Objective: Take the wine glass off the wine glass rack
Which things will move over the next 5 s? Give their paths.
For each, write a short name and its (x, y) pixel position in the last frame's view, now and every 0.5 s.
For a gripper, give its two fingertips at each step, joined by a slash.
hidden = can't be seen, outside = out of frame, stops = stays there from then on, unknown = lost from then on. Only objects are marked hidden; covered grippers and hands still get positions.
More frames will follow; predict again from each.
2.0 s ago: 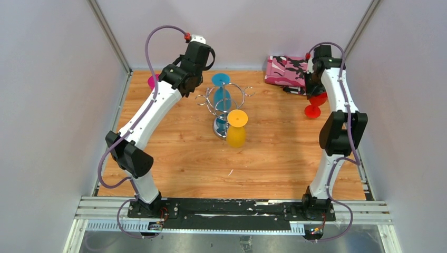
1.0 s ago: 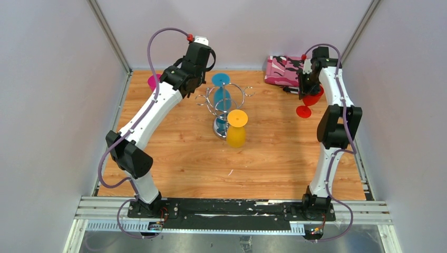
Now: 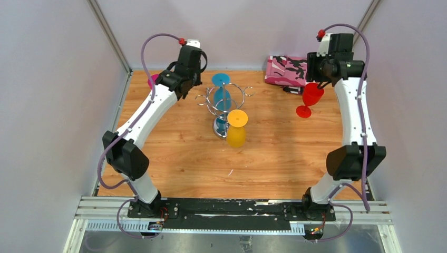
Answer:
yellow wine glass: (237, 129) (237, 129) (237, 129) (237, 129) (237, 129) (237, 130) (237, 129) (232, 125) stops
robot's left gripper: (190, 76)/(195, 77) (192, 67)/(197, 64) (207, 68)/(209, 65) (215, 71)/(216, 69) (214, 76)/(216, 75) (215, 76)/(216, 76) (215, 75)/(215, 74) (214, 70)/(214, 69) stops
robot's right gripper: (306, 77)/(316, 77) (298, 72)/(309, 72) (295, 71)/(305, 71) (293, 71)/(303, 71) (292, 71)/(302, 70) (292, 70)/(301, 70) (291, 71)/(300, 70) stops

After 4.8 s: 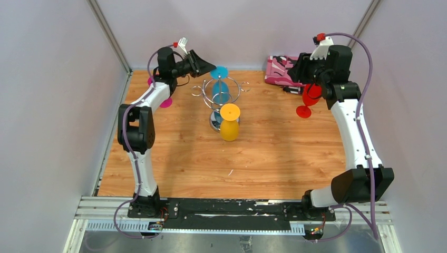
yellow wine glass: (230, 123) (230, 122) (230, 122) (230, 122) (230, 122) (227, 122) (226, 122) (227, 120) (228, 118) (233, 116) (239, 116)
blue wine glass: (220, 86) (220, 86) (220, 86) (220, 86) (220, 86) (222, 85) (222, 85) (219, 84) (217, 83) (209, 87) (204, 93)
robot's left gripper: (214, 68)/(215, 66) (213, 65)/(213, 64) (210, 66)/(212, 64) (211, 68)/(212, 66) (214, 69)/(214, 68) (215, 68)/(215, 67) (215, 67)/(215, 67) (212, 66)/(213, 66) (209, 66)/(209, 66) (199, 72)/(200, 71) (193, 80)/(194, 80)
robot's right gripper: (288, 71)/(297, 71) (288, 71)/(296, 71) (286, 72)/(295, 71) (286, 72)/(294, 71) (286, 72)/(294, 71) (286, 72)/(294, 71) (285, 72)/(293, 72) (285, 73)/(293, 72) (283, 72)/(291, 72) (275, 75)/(282, 74) (257, 82)/(263, 81)

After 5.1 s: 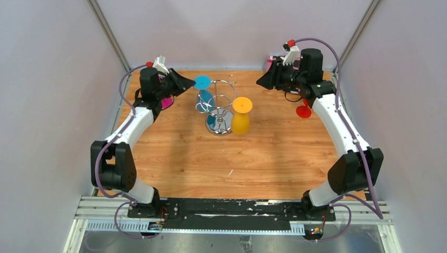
yellow wine glass: (241, 116) (246, 117) (246, 116) (246, 115) (246, 115) (244, 117) (244, 112) (247, 106) (249, 108) (251, 114) (266, 104)
blue wine glass: (204, 94) (202, 105) (200, 107) stops
robot's left gripper: (194, 83)/(195, 82) (191, 96)/(193, 96) (189, 99)/(192, 98) (188, 100)/(193, 98) (170, 95)/(178, 93) (171, 99)/(179, 97) (173, 101)/(181, 99) (175, 102)/(182, 101) (176, 102)/(182, 100) (176, 102)/(182, 101) (168, 101)/(175, 99)
robot's right gripper: (257, 82)/(263, 81) (258, 92)/(265, 92) (258, 98)/(264, 99) (256, 100)/(262, 101) (254, 102)/(260, 104) (252, 108)/(253, 109) (251, 110)/(252, 111) (254, 109)/(254, 109) (255, 109)/(255, 109) (257, 115)/(257, 115) (269, 111)/(269, 111)

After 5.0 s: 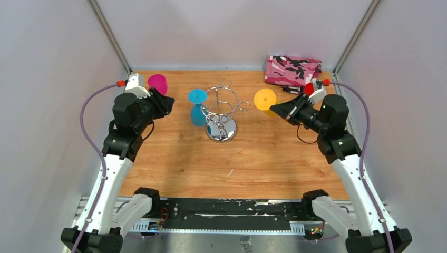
yellow wine glass: (267, 103) (266, 67) (246, 48) (224, 51) (209, 56) (199, 57) (187, 67) (173, 62) (116, 50) (150, 103) (162, 118)
robot's left gripper: (166, 100)/(173, 98) (180, 76)/(187, 76) (194, 58)/(193, 60) (190, 50)/(187, 58) (191, 52)/(188, 59) (195, 59)/(191, 66) (185, 72)/(184, 75) (183, 68)/(183, 70) (120, 46)/(122, 45) (153, 109)/(155, 109) (169, 117)/(171, 117)
robot's right gripper: (271, 107)/(271, 107) (269, 74)/(269, 74) (265, 54)/(265, 54) (241, 62)/(241, 62) (234, 63)/(234, 63) (226, 60)/(226, 60) (226, 62)/(226, 62) (231, 65)/(223, 69) (245, 70)/(240, 75) (259, 76)/(264, 76) (264, 79)/(271, 81)

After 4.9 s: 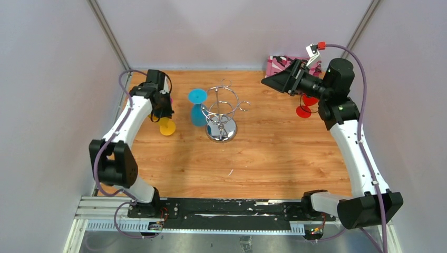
robot's left gripper: (168, 117)/(170, 117) (164, 111)/(166, 110) (166, 114)/(169, 114) (161, 110)/(169, 109) (156, 84)/(164, 83) (181, 82)/(187, 80) (184, 89)/(190, 87) (185, 99)/(190, 97) (187, 97)/(191, 94) stops

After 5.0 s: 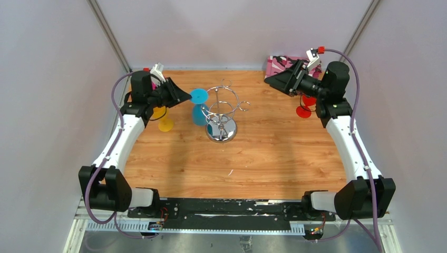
blue wine glass: (200, 108) (198, 107) (193, 105) (183, 98) (186, 78) (193, 47) (217, 48) (221, 55) (220, 57) (223, 57) (230, 58)
robot's left gripper: (189, 97)/(191, 96) (189, 96)/(190, 95) (189, 95)/(189, 95) (178, 88)/(178, 88) (176, 69)/(176, 69) (172, 42)/(172, 42) (188, 54)/(188, 54) (190, 62)/(190, 63) (192, 64)/(191, 64) (192, 64)/(191, 65) (194, 68)/(193, 68)
robot's right gripper: (265, 79)/(270, 84) (265, 79)/(270, 84) (266, 78)/(271, 83) (267, 78)/(271, 83) (266, 79)/(270, 84) (267, 79)/(270, 83) (271, 65)/(269, 61) (254, 65)/(244, 56) (249, 66)/(241, 56) (247, 66)/(245, 55) (244, 60)/(240, 53)

